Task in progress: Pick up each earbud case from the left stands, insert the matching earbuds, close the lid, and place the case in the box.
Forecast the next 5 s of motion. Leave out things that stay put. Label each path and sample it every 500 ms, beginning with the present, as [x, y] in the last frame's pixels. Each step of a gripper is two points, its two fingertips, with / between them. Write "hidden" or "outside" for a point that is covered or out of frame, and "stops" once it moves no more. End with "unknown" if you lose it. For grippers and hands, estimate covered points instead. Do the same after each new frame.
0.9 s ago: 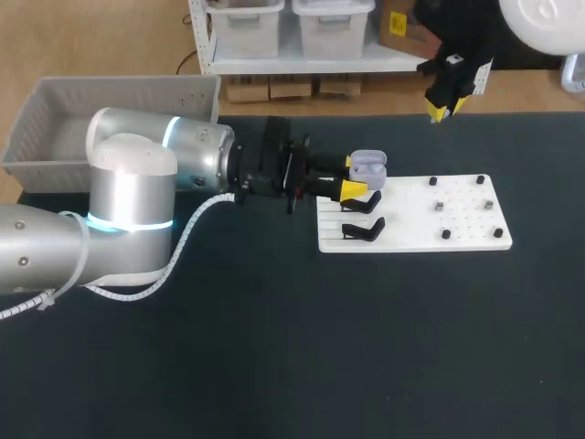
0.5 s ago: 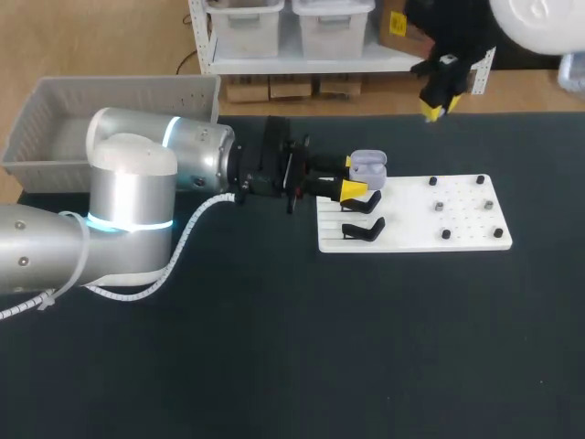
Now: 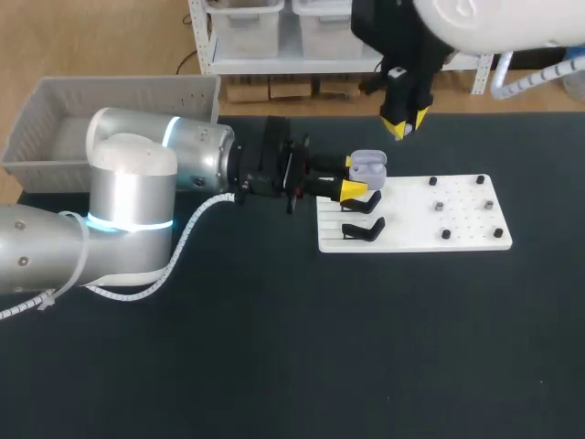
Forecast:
purple earbud: [407, 129] [378, 143] [361, 155] [359, 158] [360, 160] [360, 160] [362, 162] [362, 164] stops
robot's right gripper: [400, 133]/[409, 128] [371, 147]/[380, 142] [353, 158]/[362, 153] [353, 163]/[361, 157] [355, 166]/[364, 160] [354, 164]/[363, 158] [357, 165]/[365, 159] [357, 167]/[366, 162] [343, 158]/[376, 139] [376, 115]/[435, 94] [377, 128]/[434, 114]

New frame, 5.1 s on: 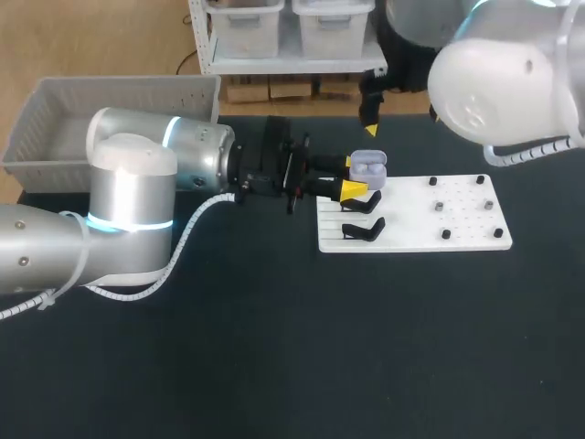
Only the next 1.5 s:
purple earbud case: [368, 170] [368, 172] [367, 175] [323, 132]
robot's left gripper: [368, 174]/[367, 186] [368, 174]/[367, 186] [368, 174]/[367, 186] [325, 133]/[325, 145]
robot's right gripper: [376, 131]/[433, 118] [370, 153]/[426, 140] [385, 120]/[445, 105] [416, 89]/[474, 70]

